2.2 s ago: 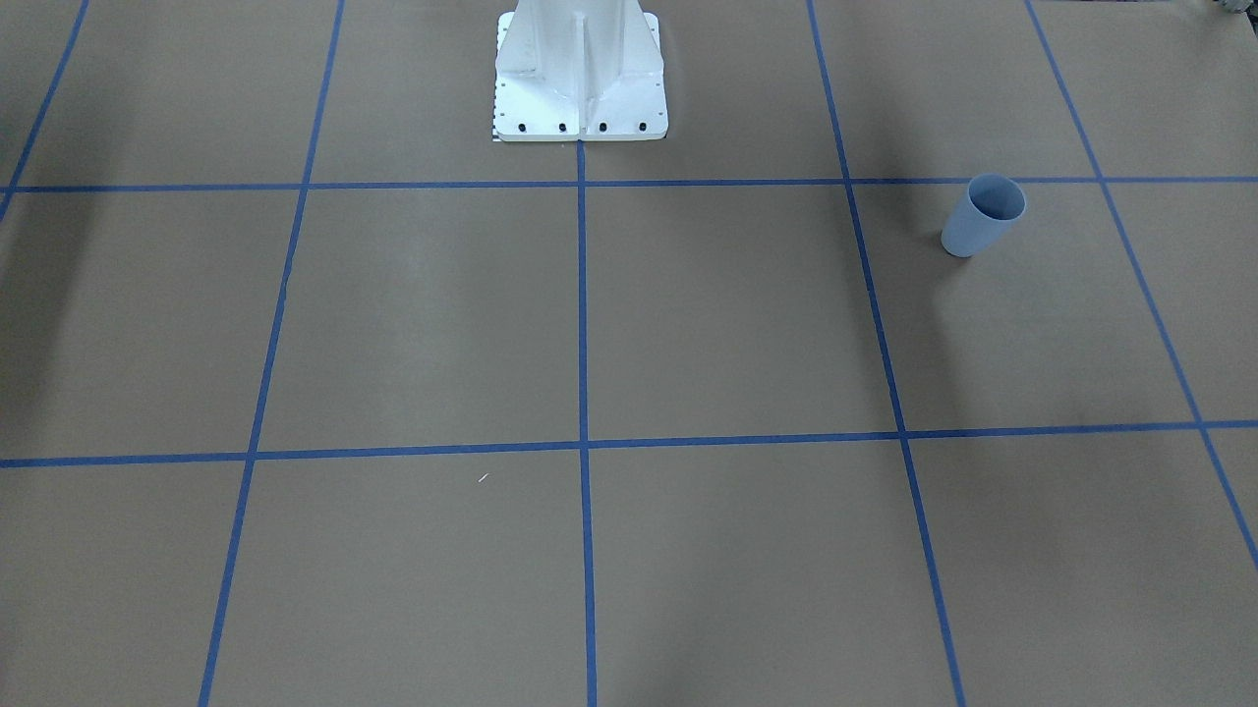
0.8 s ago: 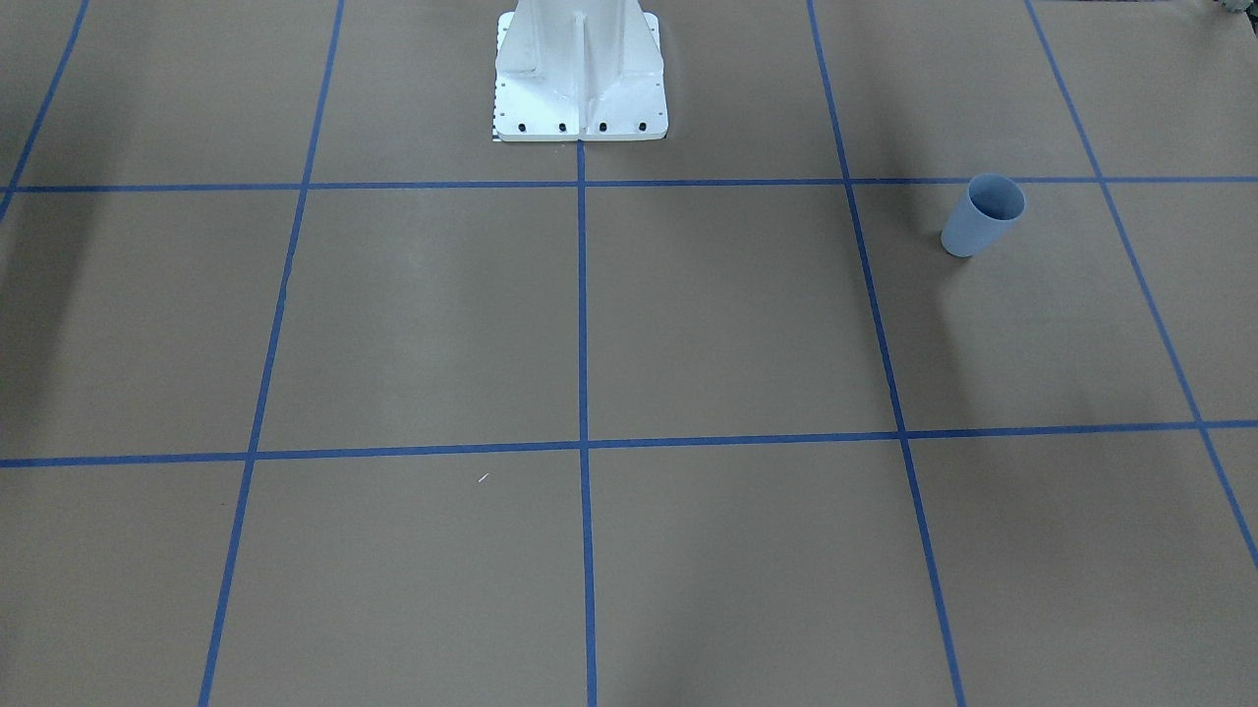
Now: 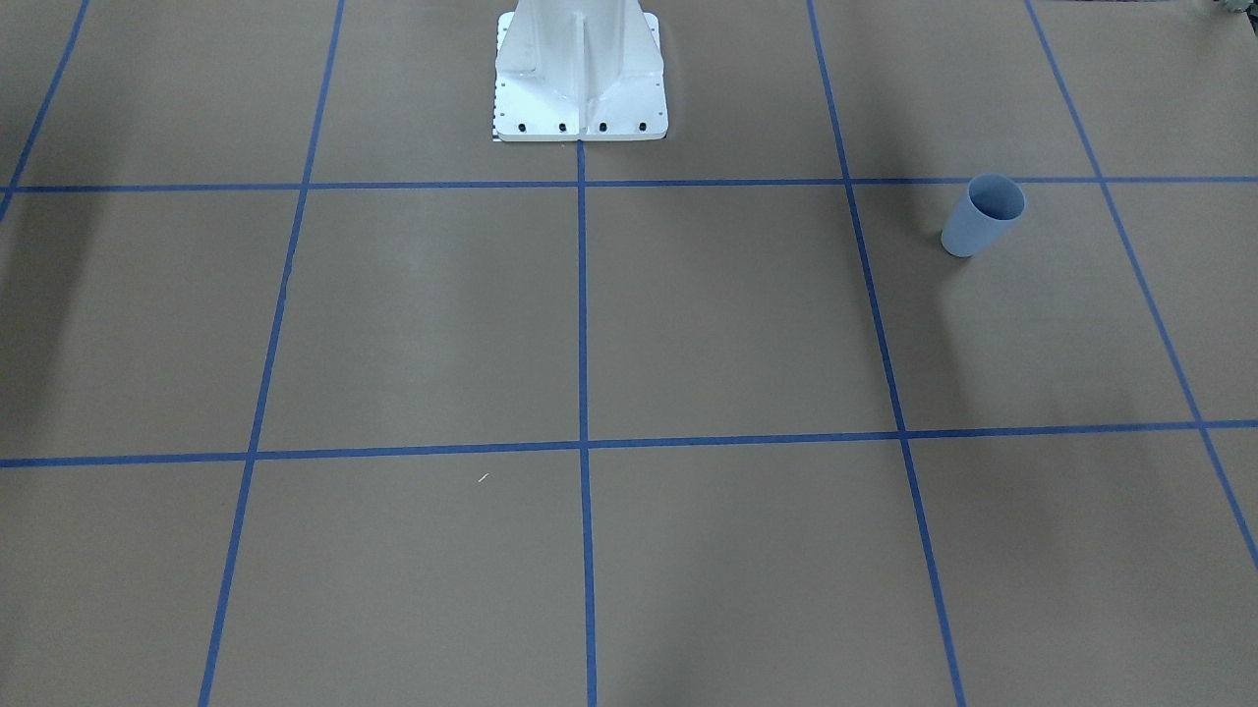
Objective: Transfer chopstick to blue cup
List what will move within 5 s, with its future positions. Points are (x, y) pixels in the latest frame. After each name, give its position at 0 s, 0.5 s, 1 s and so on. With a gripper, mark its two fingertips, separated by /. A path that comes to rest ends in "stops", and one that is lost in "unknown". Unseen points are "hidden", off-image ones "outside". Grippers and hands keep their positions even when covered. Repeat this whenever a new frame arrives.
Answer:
blue cup: (983, 216) (983, 216) (983, 216) (983, 216) (983, 216) (983, 216) (964, 224) (939, 234) (841, 288) (729, 338) (618, 389)
robot's left gripper: outside (1254, 233)/(1203, 223) (1185, 224)/(1129, 213) (1092, 216)/(1039, 208) (1059, 214)/(1007, 205) (1037, 215)/(994, 207) (1005, 216)/(999, 215) (988, 220)/(985, 220) (865, 280)/(862, 280) (703, 337)/(699, 338) (630, 387)/(626, 387)

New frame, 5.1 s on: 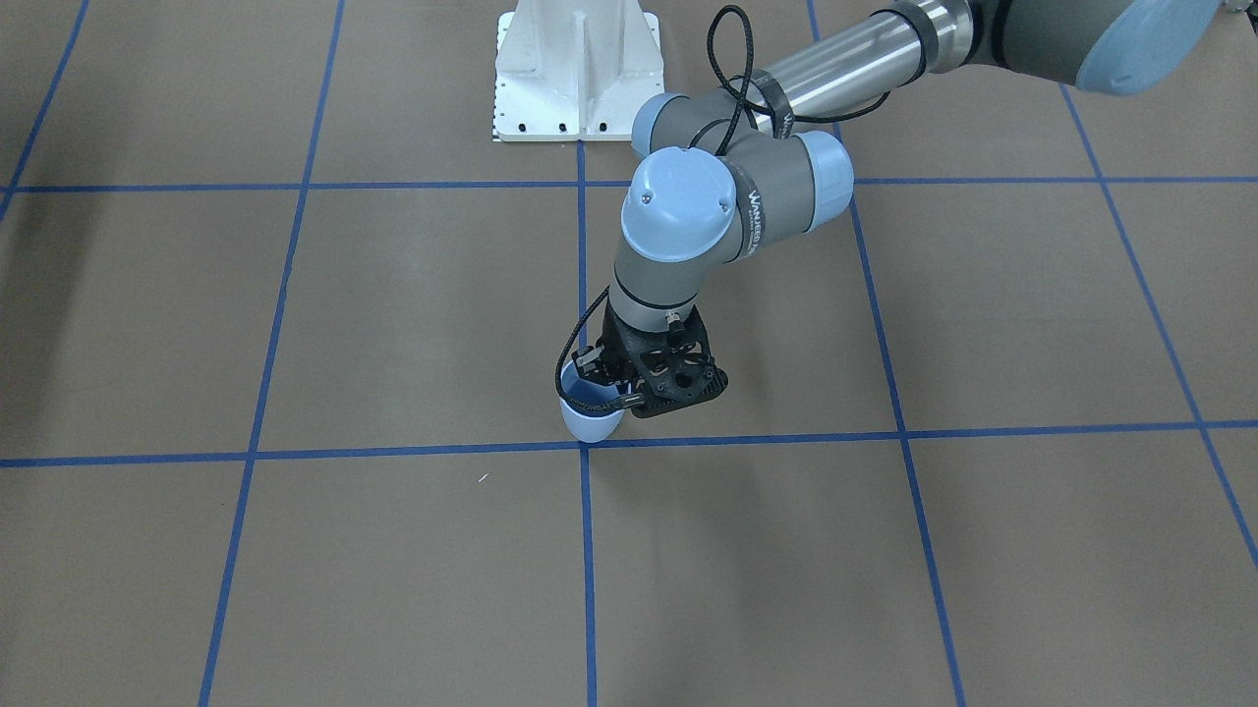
robot's left gripper: (626, 385)/(623, 386) (617, 375)/(612, 376) (652, 352)/(586, 364) (684, 348)/(609, 361) (690, 351)/(614, 363) (691, 351)/(614, 363) (692, 352)/(615, 364) (697, 353)/(621, 366) (700, 353)/(624, 366) (704, 354)/(628, 366) (712, 353)/(636, 366)

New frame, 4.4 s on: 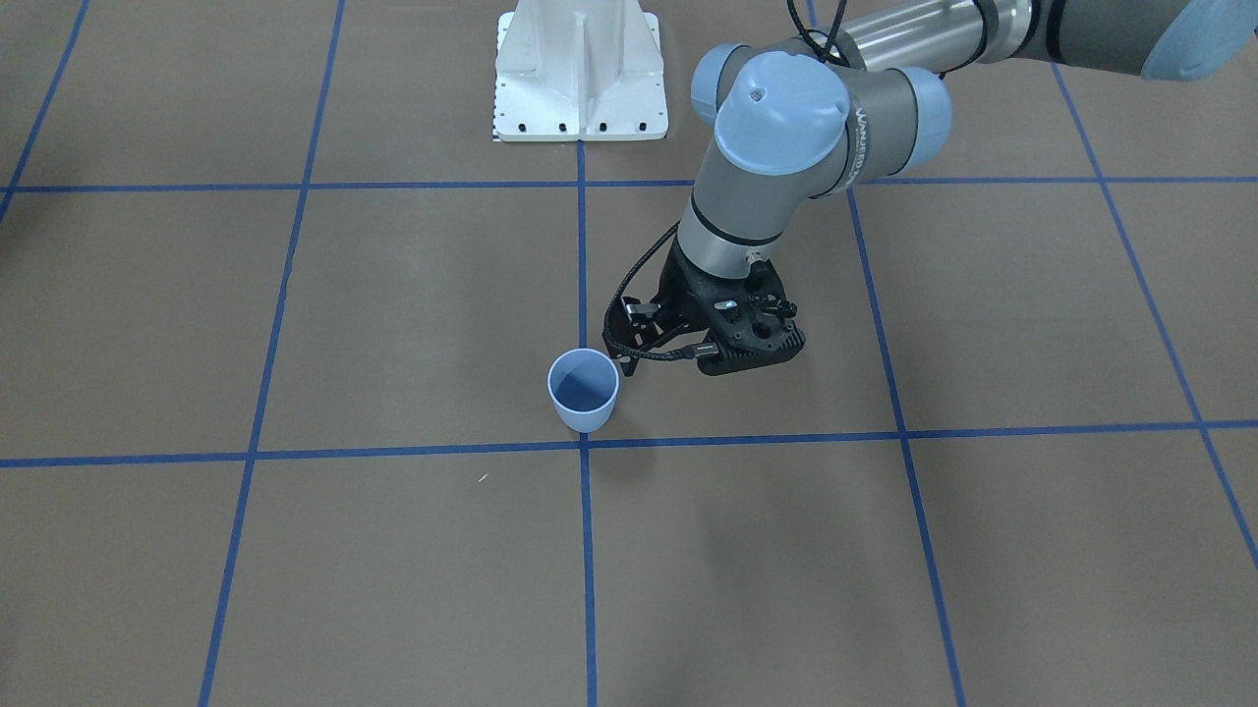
pink chopstick: hidden hidden hidden hidden hidden hidden hidden hidden hidden (248, 345) (444, 358)
robot's left gripper: (704, 354)/(627, 366) (711, 354)/(635, 366) (713, 353)/(637, 365) (715, 352)/(640, 365) (715, 351)/(640, 364) (717, 350)/(642, 362) (729, 348)/(654, 361) (859, 374)/(780, 380) (1076, 399)/(992, 399) (1171, 396)/(1085, 394) (1185, 398)/(1100, 397)
robot's right gripper: outside outside outside outside outside outside outside outside outside (270, 310)/(259, 310) (474, 354)/(464, 355)

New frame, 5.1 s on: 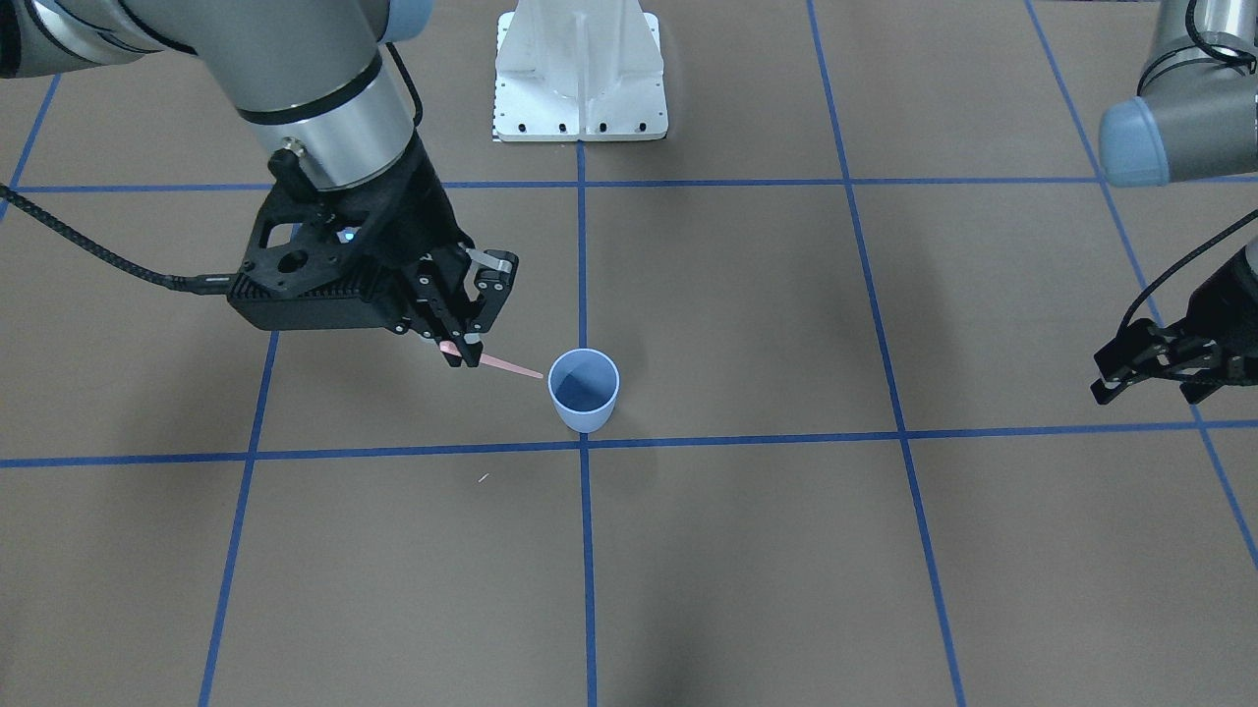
pink chopstick: (491, 361) (528, 363) (554, 369) (560, 387) (565, 404) stops
robot's left gripper: (1186, 399)/(1101, 398) (1189, 400)/(1105, 400) (1190, 400)/(1106, 400) (1191, 401)/(1107, 402) (1193, 401)/(1109, 402) (1218, 400)/(1133, 402) outside/(1197, 389) outside outside outside outside
robot's right gripper: (490, 356)/(479, 357) (525, 361)/(514, 361) (549, 364)/(539, 364) (563, 373)/(554, 373) (592, 363)/(528, 366) (456, 347)/(356, 357) (109, 334)/outside outside outside outside outside

